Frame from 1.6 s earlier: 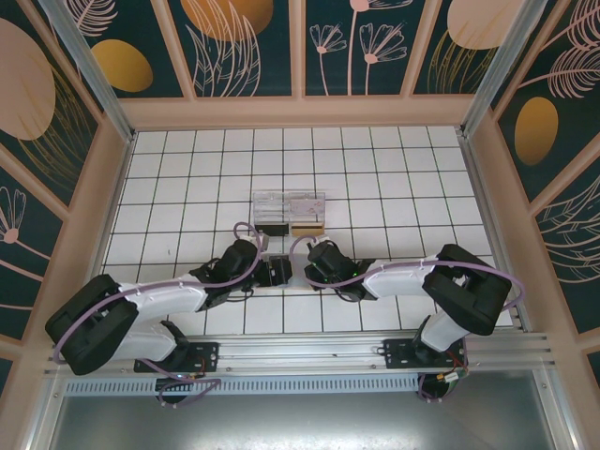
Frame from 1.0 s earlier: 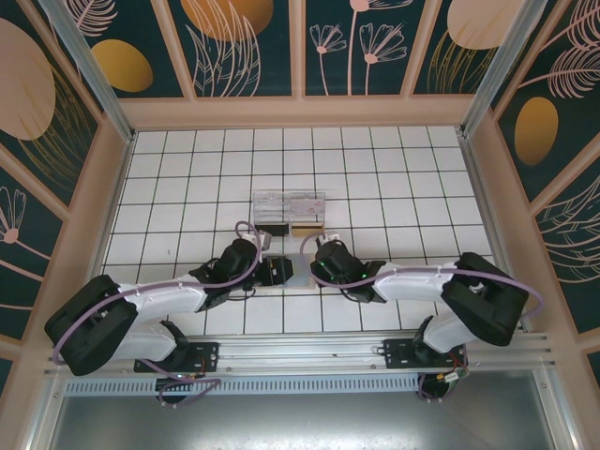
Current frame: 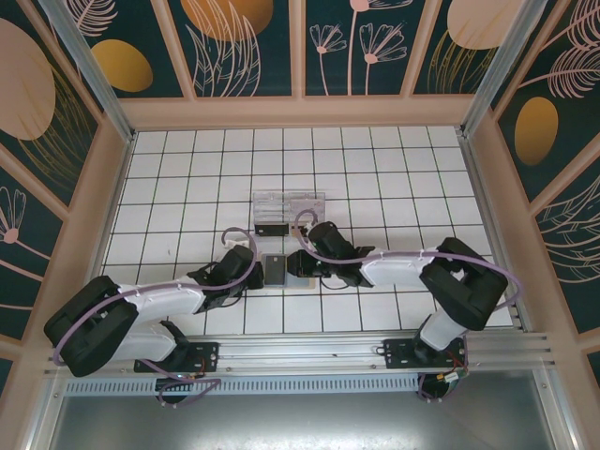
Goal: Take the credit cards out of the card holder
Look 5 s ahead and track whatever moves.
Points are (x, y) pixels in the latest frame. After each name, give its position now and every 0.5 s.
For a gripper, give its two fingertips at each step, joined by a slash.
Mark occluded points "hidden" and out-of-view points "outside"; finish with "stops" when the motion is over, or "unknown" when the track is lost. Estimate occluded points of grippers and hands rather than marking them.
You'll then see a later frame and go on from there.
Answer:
black credit card: (275, 270) (275, 270) (276, 270) (277, 270) (278, 270) (284, 268) (286, 268) (286, 268) (303, 261) (320, 254) hidden
robot's left gripper: (259, 270)/(260, 270) (261, 271)/(262, 271) (262, 271)/(262, 271) (262, 272)/(262, 271) (262, 272)/(263, 272) (262, 272)/(263, 272) (262, 272)/(263, 272) (262, 272)/(263, 272) (262, 272)/(263, 272) (252, 270)/(265, 268) (222, 261)/(248, 253)
robot's right gripper: (288, 264)/(292, 265) (288, 271)/(292, 272) (285, 270)/(289, 271) (285, 270)/(290, 271) (288, 269)/(288, 269) (297, 267)/(298, 267) (292, 266)/(297, 268) (294, 266)/(295, 266) (315, 264)/(315, 264) (326, 253)/(326, 253) (292, 226)/(292, 226)

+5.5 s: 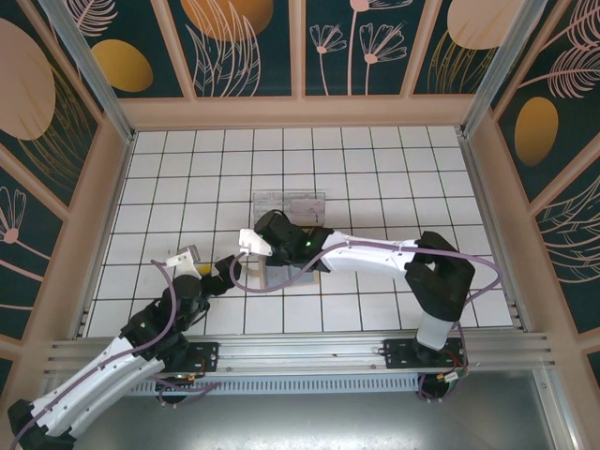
robot's left gripper: (210, 266)/(234, 257) (208, 268)/(232, 258) (207, 268)/(232, 259) (207, 269)/(232, 260) (207, 270)/(233, 261) (208, 270)/(233, 261) (220, 270)/(243, 263) (248, 261)/(262, 257) (258, 265)/(268, 262) (263, 268)/(270, 266) (264, 270)/(270, 268)
robot's right gripper: (269, 239)/(269, 239) (272, 236)/(272, 236) (273, 232)/(273, 232) (272, 233)/(272, 227) (273, 226)/(274, 214) (277, 219)/(280, 208) (290, 212)/(301, 202) (308, 246)/(319, 242) (310, 262)/(319, 260) (309, 271)/(315, 270) (307, 271)/(313, 270)

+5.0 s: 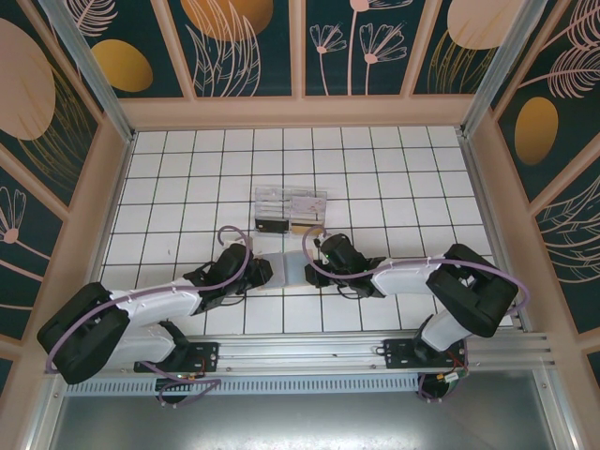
robot's left gripper: (264, 270)/(270, 268) (262, 272)/(268, 270) (268, 271)/(282, 267) (269, 268)/(287, 264) (280, 266)/(292, 263) (293, 265)/(301, 262) (268, 257)/(269, 257) (258, 272)/(258, 272) stops
robot's right gripper: (307, 271)/(313, 270) (307, 271)/(313, 270) (307, 271)/(312, 270) (306, 271)/(311, 270) (306, 269)/(312, 268) (316, 261)/(322, 260) (310, 261)/(316, 260) (284, 261)/(288, 261) (280, 268)/(285, 267) (282, 269)/(284, 269) (286, 268)/(287, 268)

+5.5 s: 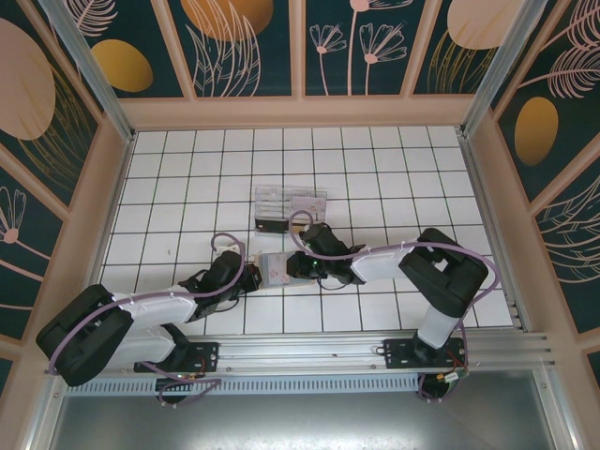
pale pink credit card: (279, 269) (277, 269) (285, 264) (298, 262) (309, 253) (313, 244) hidden hidden hidden hidden hidden
robot's left gripper: (258, 273)/(259, 273) (258, 273)/(259, 273) (260, 273)/(260, 273) (261, 272)/(262, 272) (261, 272)/(262, 271) (247, 257)/(272, 252) (228, 251)/(253, 247) (218, 253)/(241, 249) stops
robot's right gripper: (288, 268)/(292, 268) (284, 268)/(286, 268) (294, 263)/(295, 263) (305, 262)/(306, 262) (317, 256)/(317, 256) (318, 226)/(319, 226) (301, 218)/(301, 217) (306, 211)/(306, 210) (309, 204)/(309, 204) (307, 206)/(307, 205) (307, 209)/(308, 196)

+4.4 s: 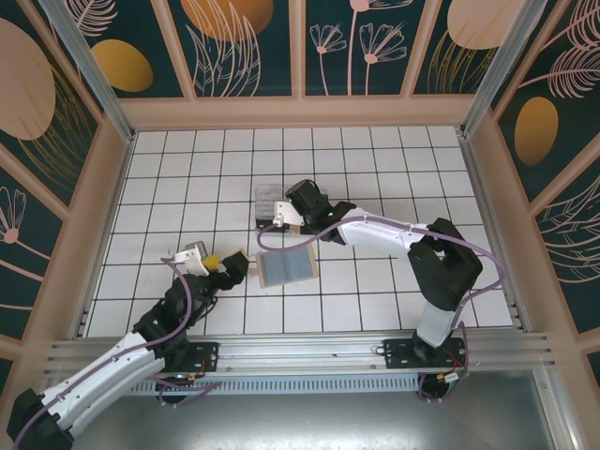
robot's left gripper: (218, 255)/(242, 251) (218, 255)/(243, 251) (218, 255)/(243, 251) (218, 257)/(243, 252) (223, 259)/(249, 255) (249, 258)/(263, 254) (262, 266)/(272, 263) (263, 270)/(272, 267) (267, 268)/(280, 264) (272, 265)/(289, 260) (276, 264)/(292, 259)
robot's right gripper: (309, 208)/(309, 207) (306, 211)/(308, 197) (308, 192)/(311, 180) (309, 197)/(313, 183) (315, 210)/(327, 201) (316, 249)/(328, 245) (311, 260)/(320, 258) (309, 266)/(318, 264) stops

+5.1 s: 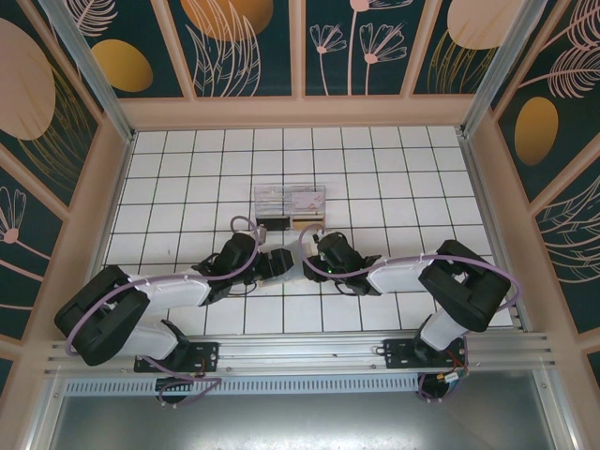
robot's left gripper: (275, 264)/(292, 258) (282, 257)/(297, 252) (291, 251)/(305, 247) (263, 259)/(279, 255) (260, 267)/(276, 263) (264, 267)/(279, 262) (267, 265)/(291, 258) (262, 265)/(287, 258) (258, 266)/(264, 265) stops
robot's right gripper: (306, 265)/(315, 263) (308, 266)/(317, 264) (316, 263)/(325, 263) (308, 265)/(317, 263) (306, 264)/(315, 262) (305, 264)/(315, 262) (305, 263)/(314, 262) (307, 261)/(316, 260) (293, 254)/(298, 254) (282, 256)/(286, 256) (282, 260)/(286, 260)

